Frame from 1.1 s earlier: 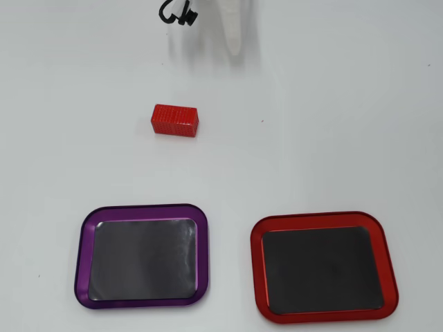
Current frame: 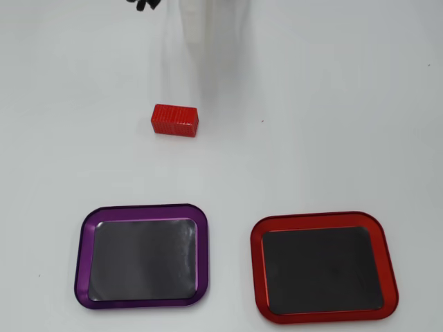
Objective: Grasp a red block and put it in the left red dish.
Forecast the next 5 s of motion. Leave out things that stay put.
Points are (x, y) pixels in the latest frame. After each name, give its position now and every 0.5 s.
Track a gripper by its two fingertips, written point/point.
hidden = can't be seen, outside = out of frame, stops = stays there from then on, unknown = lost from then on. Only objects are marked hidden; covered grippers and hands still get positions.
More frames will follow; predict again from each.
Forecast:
red block: (175, 120) (175, 120) (175, 120) (176, 117) (174, 102) (219, 72) (314, 69) (359, 149) (370, 203) (372, 236) (380, 225)
red dish: (324, 267) (324, 267) (324, 267) (324, 267) (324, 267) (324, 267) (324, 267) (324, 267) (314, 275) (296, 287) (304, 293)
gripper: (201, 46)/(198, 55) (175, 79)/(167, 113) (163, 97)/(158, 128) (163, 107)/(163, 128) (163, 106)/(163, 111) (193, 75)/(194, 77) (303, 68)/(307, 64) (330, 176)/(335, 176) (389, 197)/(394, 200) (351, 238)/(355, 241) (348, 227)/(351, 231)

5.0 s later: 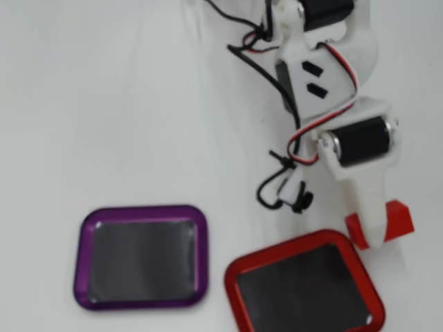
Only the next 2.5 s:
red block: (380, 225) (314, 263) (304, 315) (302, 325) stops
gripper: (348, 227)/(351, 231) (304, 258)/(306, 262) (301, 258)/(306, 269) (302, 207)/(312, 229) (305, 55)/(320, 69) (248, 24)/(252, 22)

